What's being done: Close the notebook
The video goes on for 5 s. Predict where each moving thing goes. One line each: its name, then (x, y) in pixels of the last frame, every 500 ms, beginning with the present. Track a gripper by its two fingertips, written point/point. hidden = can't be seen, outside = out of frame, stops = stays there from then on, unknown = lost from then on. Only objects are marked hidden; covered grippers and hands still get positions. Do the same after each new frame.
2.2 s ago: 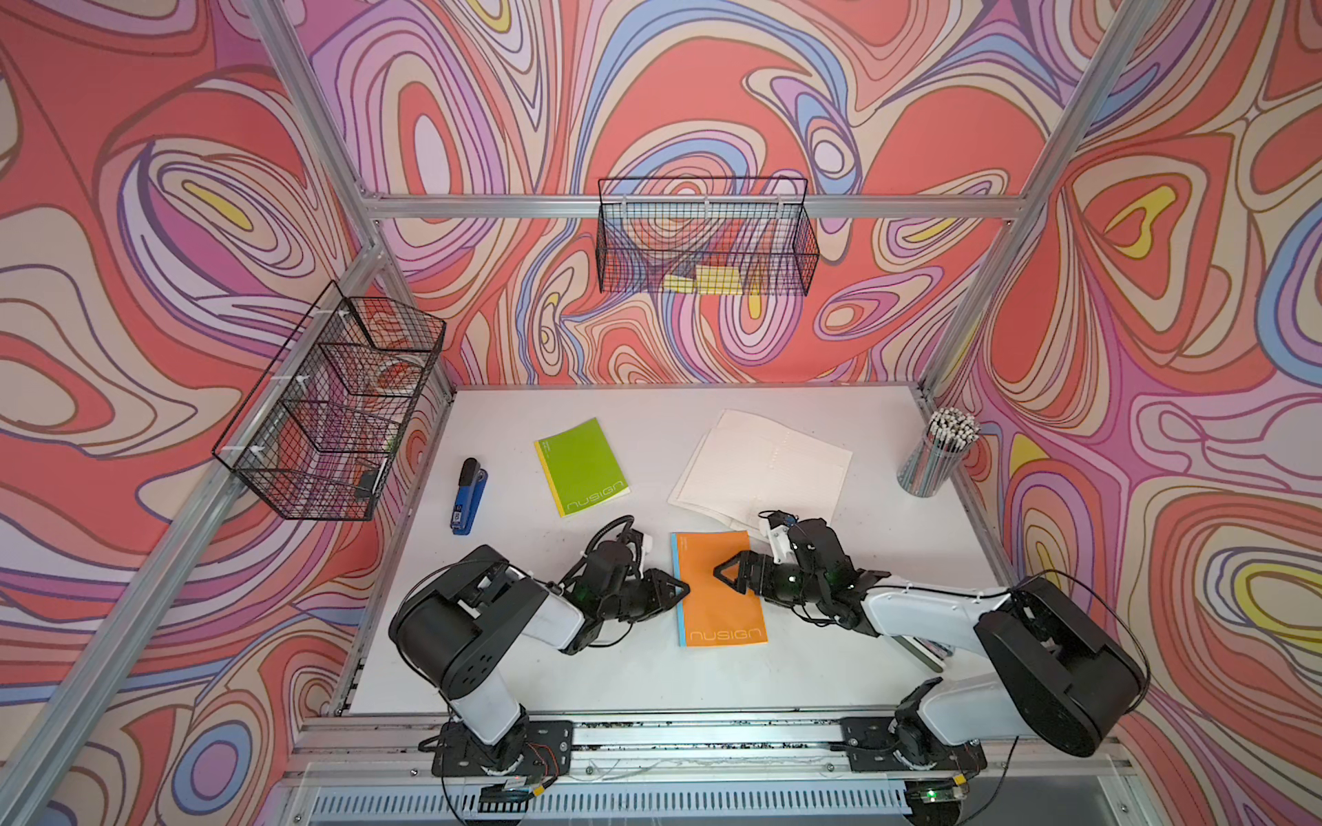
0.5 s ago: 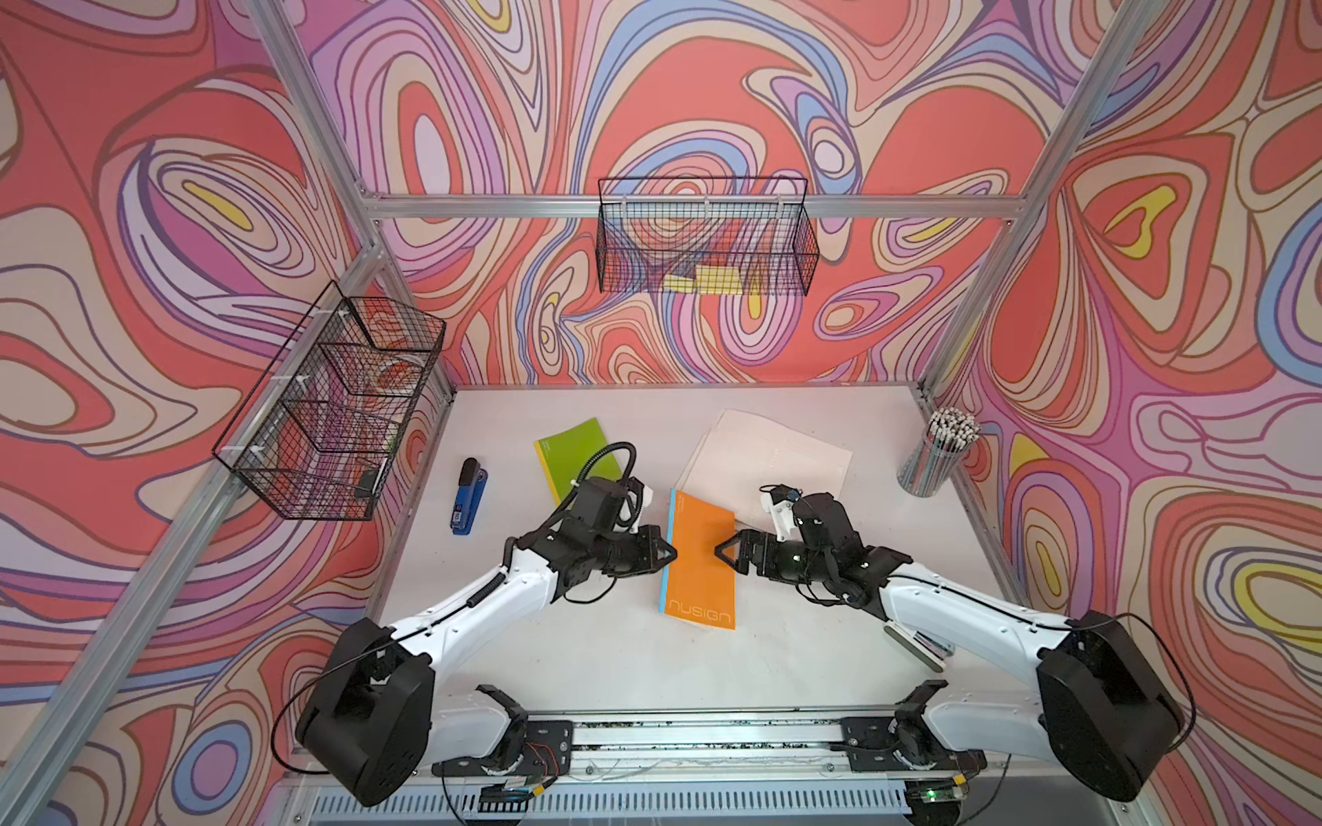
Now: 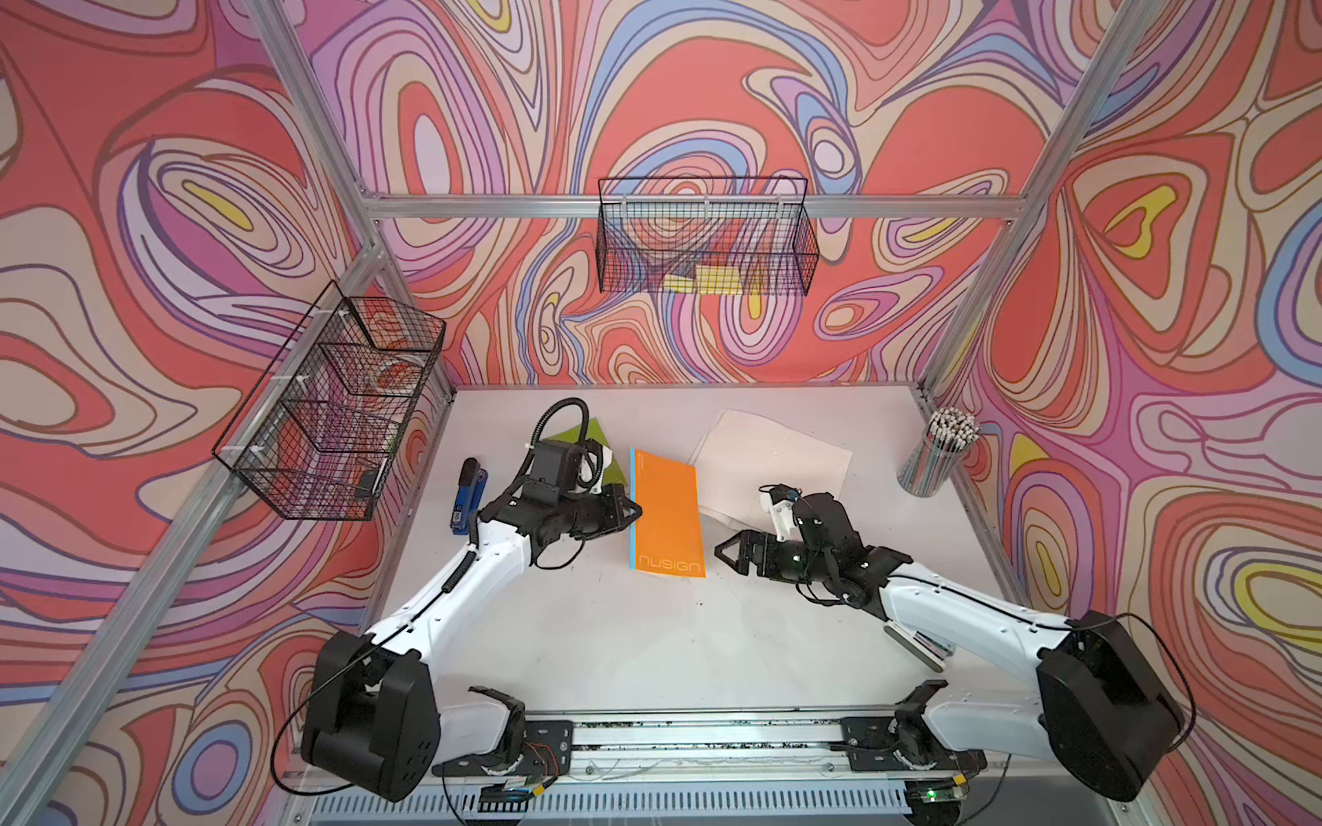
orange notebook with blue spine: (665, 512) (641, 473) (622, 441) (607, 428) (593, 431) (588, 450) (585, 466) stops
robot's left gripper: (638, 512)/(640, 511) (614, 468)/(616, 467) (600, 439)/(601, 438) (582, 431)/(583, 430) (571, 431)/(573, 430) (567, 453)/(569, 452) (559, 470)/(561, 468) (556, 472)/(558, 471) (556, 470)/(557, 468) (551, 470)/(553, 469) (544, 479)/(554, 473)
robot's right gripper: (716, 551)/(751, 558) (715, 540)/(750, 546) (710, 516)/(744, 524) (690, 482)/(720, 490) (686, 487)/(716, 497) (688, 487)/(717, 497) stops

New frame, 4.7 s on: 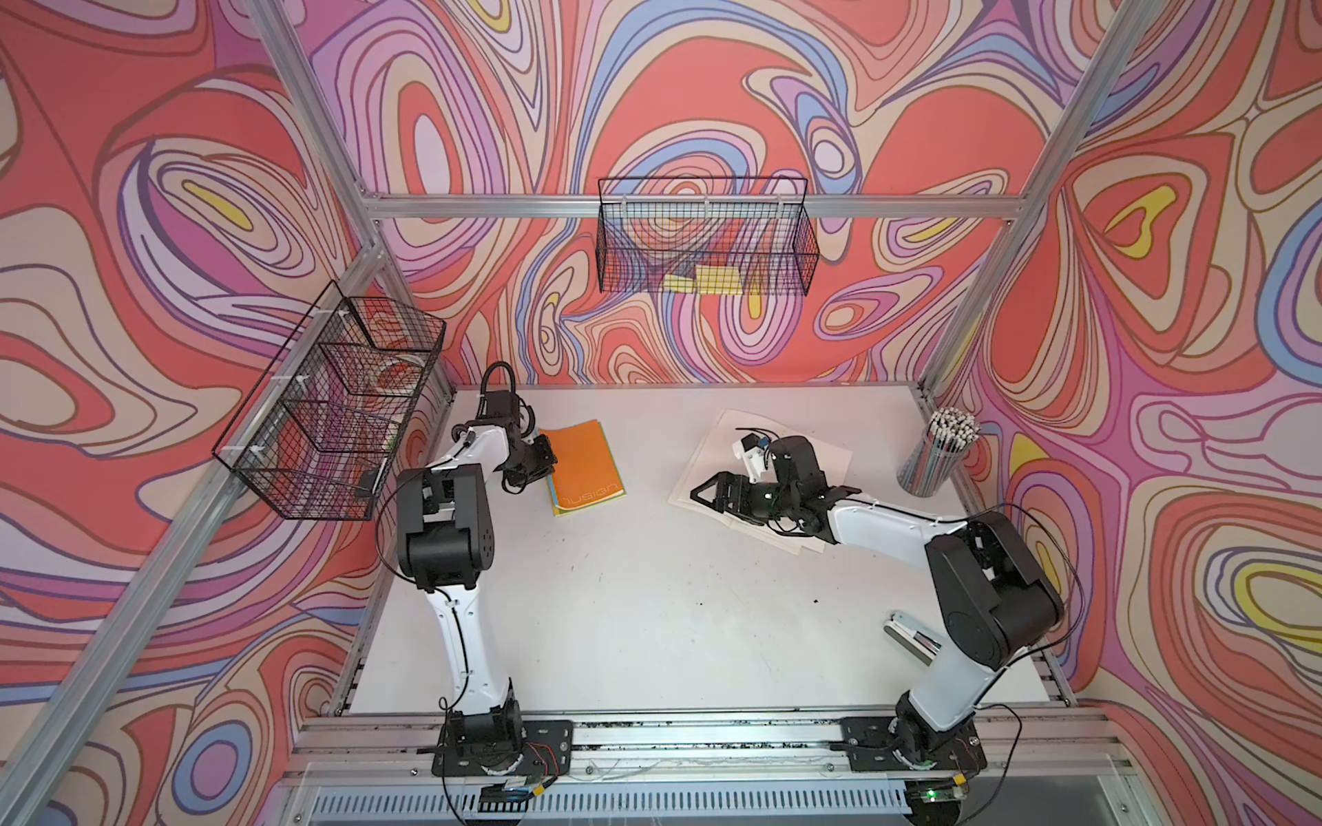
robot's left gripper: (550, 472)/(553, 470) (543, 480)/(554, 474) (545, 481)/(556, 476) (540, 477)/(553, 471) (591, 482)/(607, 476) (658, 513)/(676, 509) (698, 508)/(715, 503) (707, 516)/(722, 508) stops
robot's right gripper: (692, 494)/(721, 505) (692, 495)/(720, 506) (692, 497)/(721, 508) (697, 498)/(725, 509) (717, 497)/(747, 505) (761, 501)/(793, 513) (786, 500)/(816, 516) (794, 499)/(821, 518) (790, 502)/(816, 522) stops

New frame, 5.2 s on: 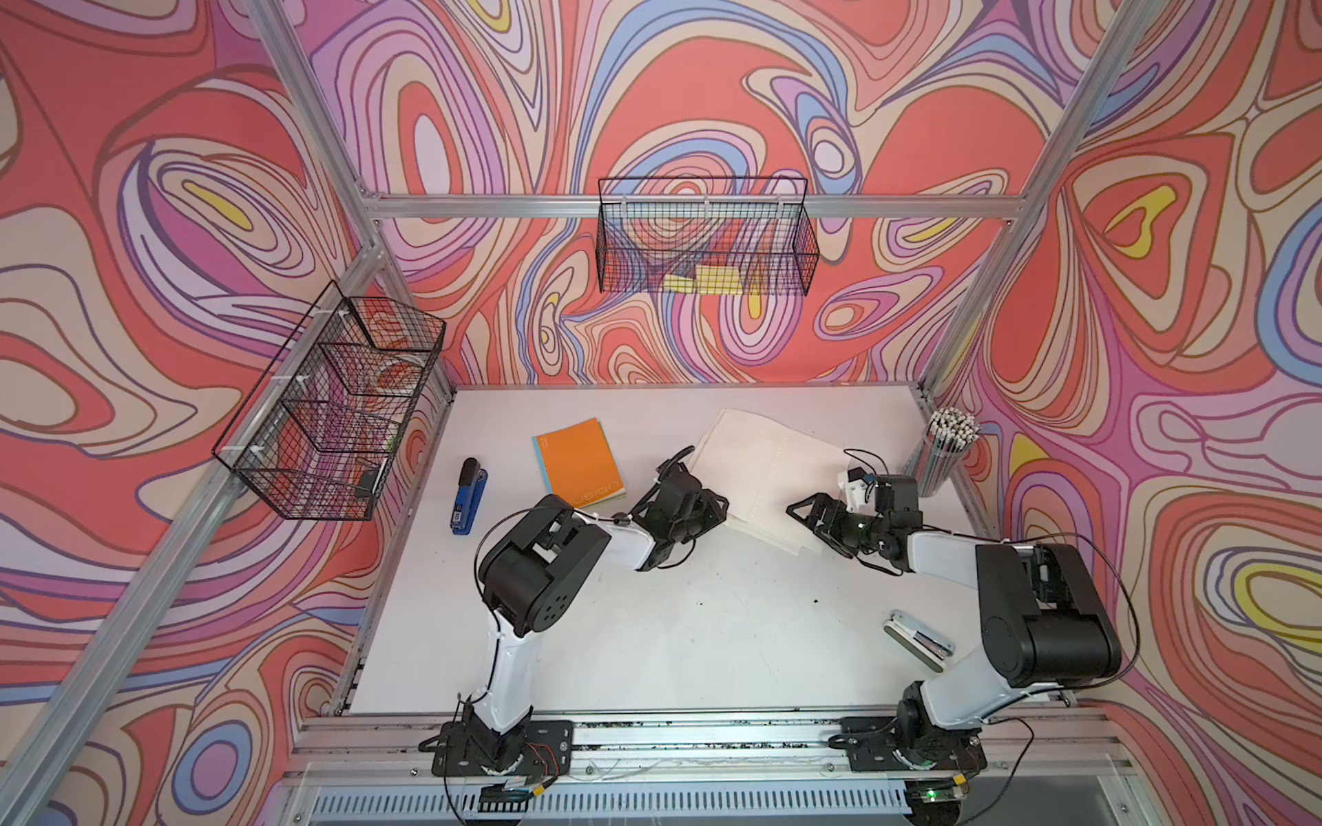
orange notebook with white pages: (758, 479) (758, 479) (758, 481) (750, 491) (714, 508) (674, 527) (654, 546) (659, 551) (666, 554) (680, 558) (687, 564)
robot's left gripper: (716, 511)/(728, 503) (716, 512)/(727, 503) (718, 509)/(719, 509) (710, 507)/(711, 507) (673, 522)/(674, 521) (627, 544)/(627, 543) (608, 569)/(609, 569) (617, 576)/(618, 576) (619, 578)/(620, 578) (634, 583)/(641, 584) (647, 589)/(658, 592)
robot's right gripper: (788, 510)/(814, 531) (788, 510)/(813, 532) (788, 511)/(813, 533) (790, 509)/(816, 530) (776, 513)/(803, 529) (732, 541)/(762, 554) (706, 558)/(736, 571) (700, 561)/(731, 574) (695, 557)/(724, 570) stops

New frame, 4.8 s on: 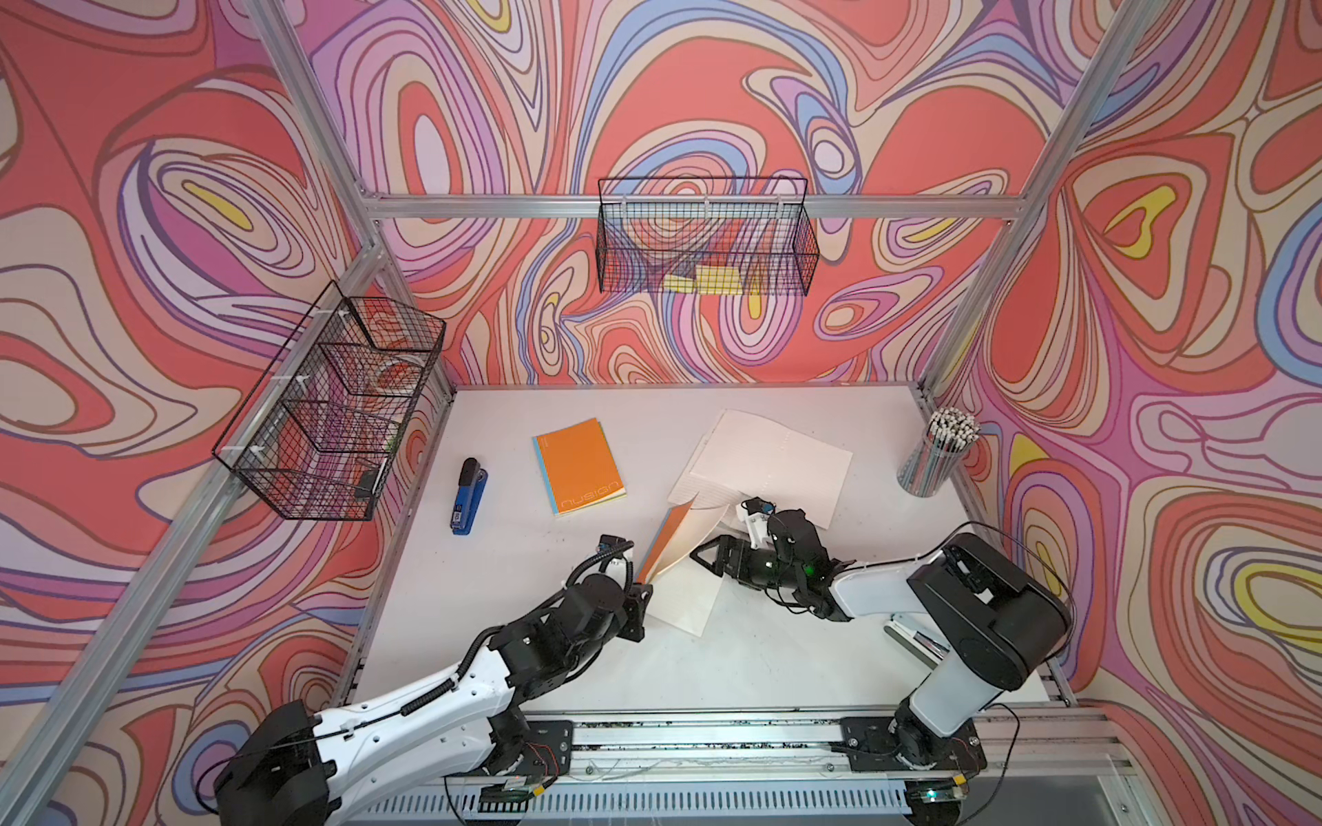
robot's left gripper: (642, 586)/(652, 588) (659, 595)/(669, 598) (667, 601)/(677, 605) (676, 613)/(691, 619) (686, 618)/(712, 631) (686, 619)/(714, 632) (683, 613)/(712, 626) (642, 597)/(674, 608) (641, 569)/(670, 571) (643, 563)/(668, 561) (651, 558)/(672, 555)

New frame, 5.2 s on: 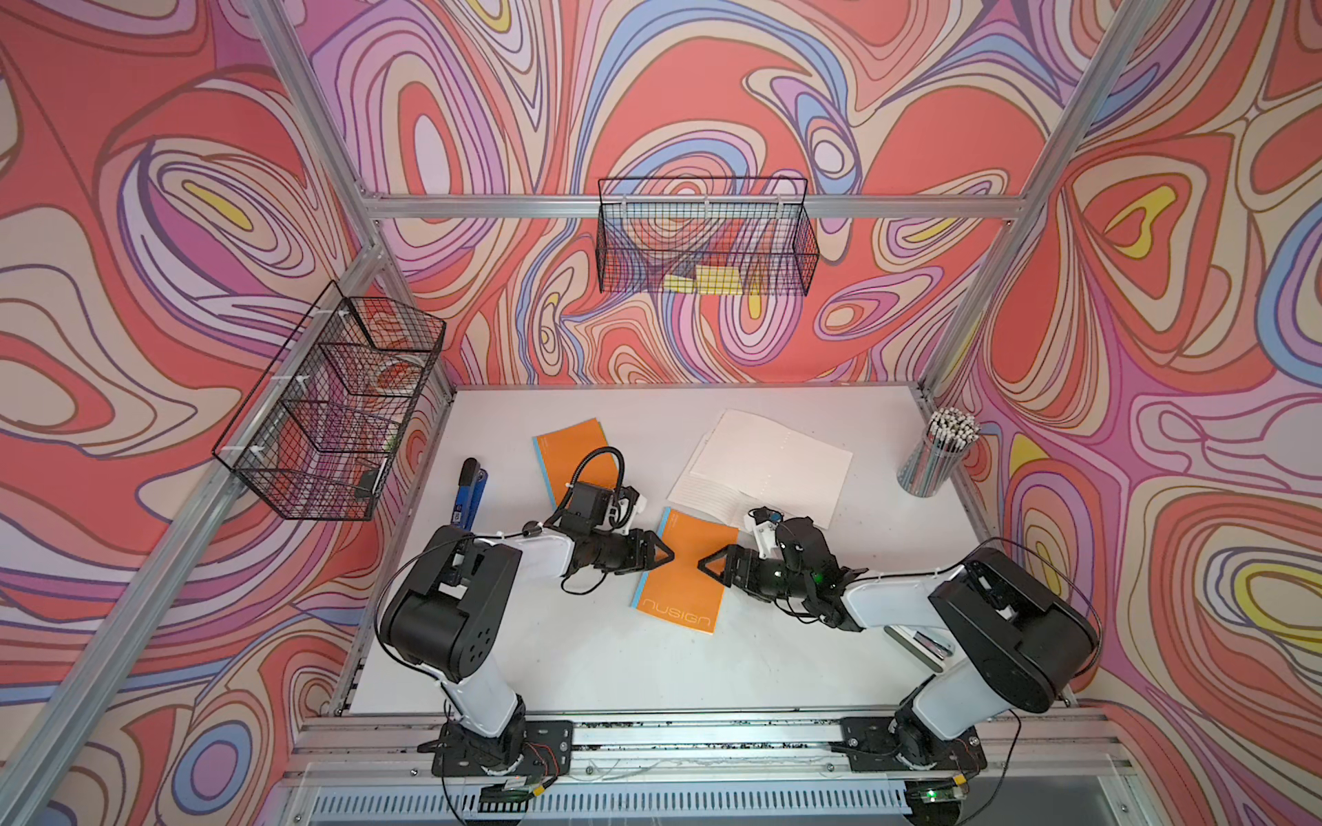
orange notebook with white pages: (686, 570) (687, 567) (688, 565) (687, 559) (682, 534) (669, 495) (633, 454) (615, 431) (604, 437) (592, 443) (587, 453)
robot's left gripper: (655, 561)/(673, 557) (661, 560)/(671, 558) (663, 558)/(667, 558) (663, 551)/(665, 550) (659, 529)/(661, 529) (647, 489)/(649, 488) (607, 453)/(609, 452) (591, 427)/(593, 426) (577, 431)/(578, 430) (568, 440)/(570, 438) (559, 451)/(561, 449)
robot's right gripper: (699, 565)/(727, 578) (698, 564)/(726, 577) (698, 564)/(725, 577) (697, 565)/(725, 577) (700, 557)/(729, 568) (695, 536)/(724, 545) (691, 535)/(720, 544) (694, 523)/(723, 534) (688, 504)/(715, 517) stops

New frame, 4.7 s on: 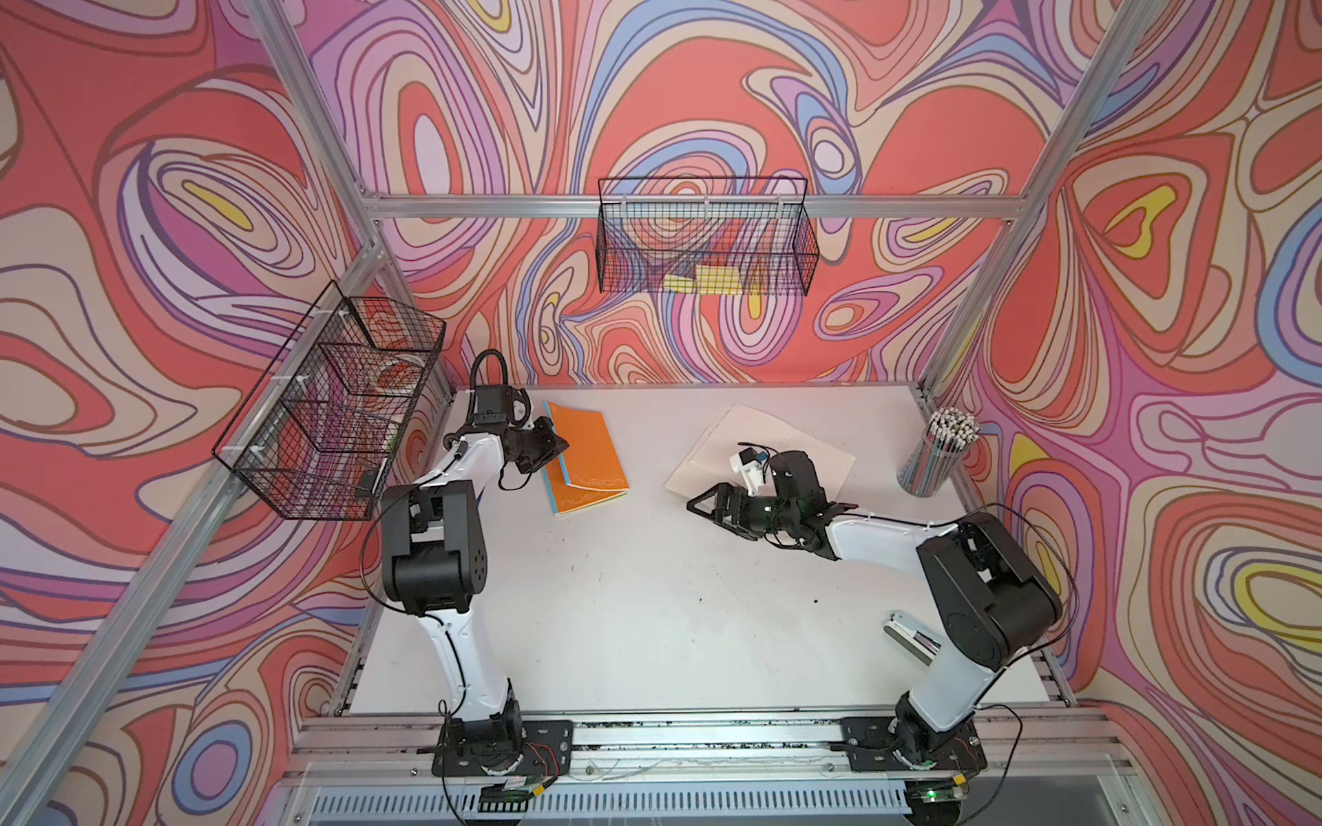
robot's left gripper: (565, 446)/(567, 444) (558, 457)/(560, 456) (558, 467)/(560, 465) (558, 468)/(560, 467) (554, 470)/(558, 467) (546, 476)/(557, 469) (539, 482)/(552, 474) (538, 471)/(550, 463) (540, 458)/(554, 448) (597, 509)/(617, 499) (662, 527)/(685, 519)
robot's right gripper: (688, 505)/(713, 519) (688, 506)/(713, 520) (688, 506)/(712, 520) (687, 511)/(711, 527) (686, 512)/(711, 528) (686, 512)/(711, 528) (687, 513)/(711, 529) (689, 511)/(713, 527) (684, 509)/(709, 523) (680, 524)/(706, 533) (740, 513)/(769, 528)

